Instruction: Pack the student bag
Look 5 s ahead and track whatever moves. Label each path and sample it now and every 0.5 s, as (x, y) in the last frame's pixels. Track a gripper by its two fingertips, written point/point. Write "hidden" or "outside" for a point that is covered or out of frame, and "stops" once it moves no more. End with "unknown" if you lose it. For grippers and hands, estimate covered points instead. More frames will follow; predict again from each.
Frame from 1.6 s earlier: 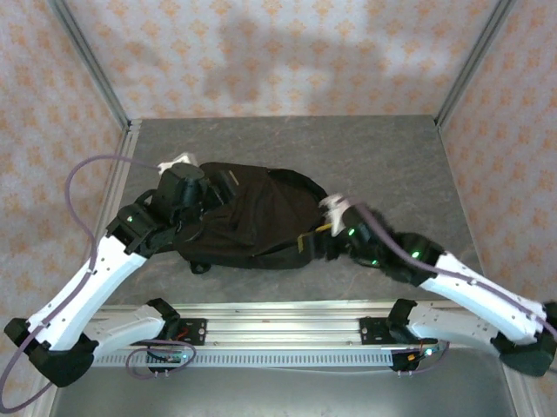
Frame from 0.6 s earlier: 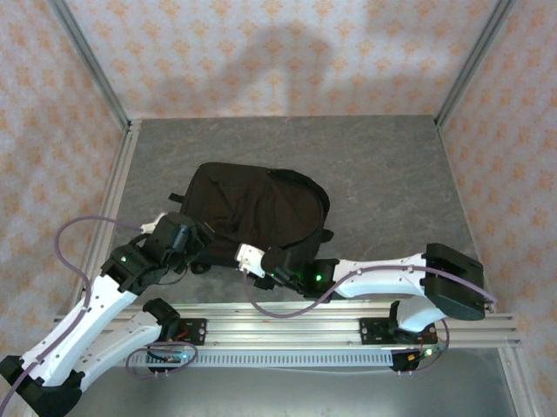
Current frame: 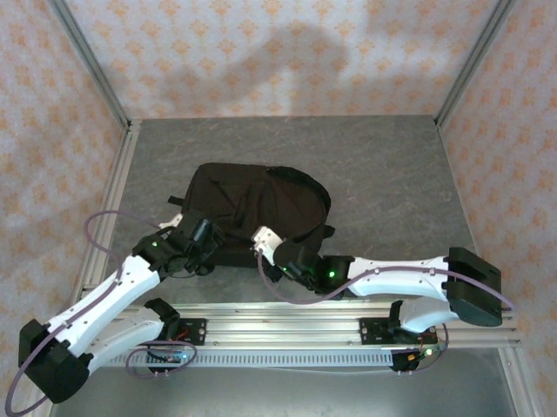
black backpack: (254, 215) (260, 206) (266, 197) (270, 192) (269, 193) (268, 193) (267, 194) (265, 194) (265, 195) (264, 195) (261, 198)
robot's left gripper: (197, 254)/(216, 236) (197, 243)/(204, 236) (198, 209)/(215, 199) (214, 222)/(227, 212) (245, 233)/(257, 224) (252, 228)/(259, 223) (246, 228)/(246, 228) (233, 226)/(235, 225) (246, 239)/(259, 232) (256, 241)/(265, 236) (250, 241)/(250, 241)
robot's right gripper: (259, 247)/(259, 247) (301, 236)/(301, 236) (299, 233)/(299, 233) (280, 227)/(280, 227) (278, 226)/(278, 226) (278, 230)/(278, 230) (298, 237)/(298, 237) (306, 235)/(306, 235) (300, 239)/(300, 239) (296, 240)/(296, 240) (303, 242)/(303, 242)

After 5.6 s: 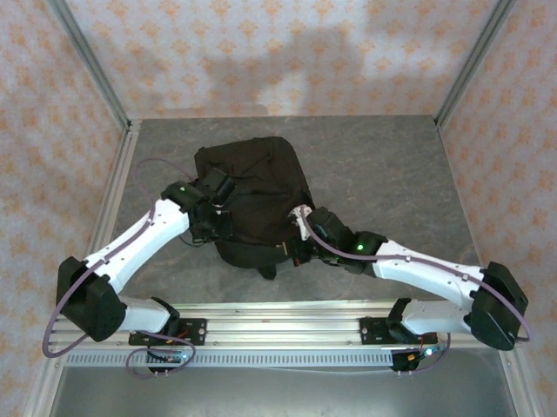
black backpack: (256, 202) (250, 203) (250, 203) (249, 203) (247, 200) (244, 195) (244, 195) (244, 195) (243, 194) stops
robot's left gripper: (220, 236)/(220, 236) (198, 237)/(216, 229) (211, 256)/(228, 244) (220, 247)/(220, 247) (212, 241)/(212, 241) (189, 228)/(204, 220) (207, 244)/(224, 231) (214, 243)/(216, 242) (207, 242)/(207, 242) (195, 224)/(199, 222) (202, 250)/(216, 233)
robot's right gripper: (286, 244)/(286, 244) (256, 241)/(256, 241) (256, 240)/(256, 240) (265, 245)/(265, 245) (270, 244)/(270, 244) (249, 238)/(249, 238) (248, 237)/(248, 237) (248, 237)/(248, 237) (264, 235)/(264, 235) (263, 231)/(263, 231) (250, 232)/(250, 232)

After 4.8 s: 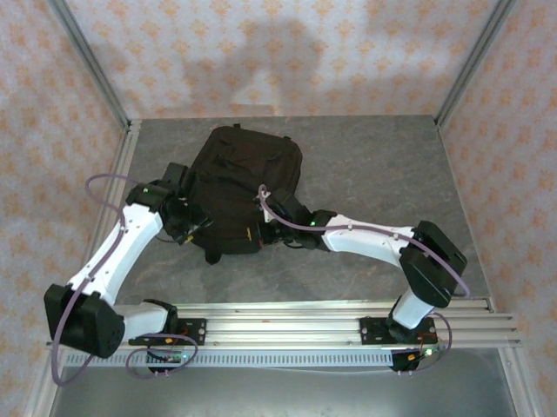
black backpack: (242, 190) (241, 190) (239, 190) (237, 191) (237, 192) (238, 191) (254, 195) (279, 202) (288, 205) stops
robot's left gripper: (191, 235)/(206, 224) (219, 247)/(229, 230) (230, 243)/(230, 243) (211, 252)/(215, 247) (226, 254)/(237, 243) (235, 247)/(235, 247) (262, 239)/(262, 239) (285, 242)/(315, 233) (236, 205)/(267, 197) (181, 189)/(217, 184) (153, 216)/(185, 212)
robot's right gripper: (251, 233)/(251, 233) (251, 232)/(251, 232) (258, 234)/(258, 234) (263, 228)/(263, 228) (263, 227)/(263, 227) (276, 217)/(276, 217) (300, 194)/(300, 194) (339, 207)/(339, 207) (354, 208)/(354, 208) (338, 187)/(370, 188) (338, 192)/(370, 185)

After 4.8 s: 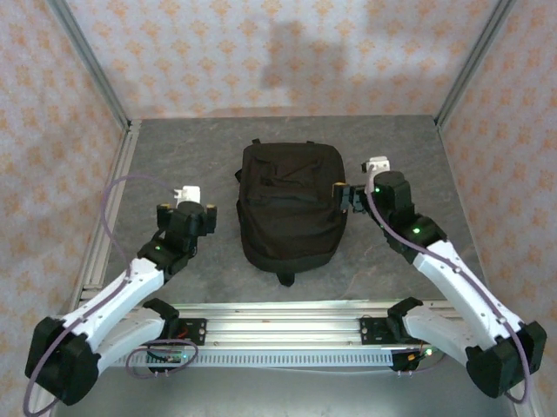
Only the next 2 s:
robot's left gripper: (170, 205)/(205, 206) (161, 205)/(191, 201) (167, 198)/(197, 195) stops
robot's right gripper: (341, 185)/(375, 181) (358, 186)/(391, 184) (383, 196)/(411, 204) (375, 186)/(403, 193) (379, 187)/(408, 195)

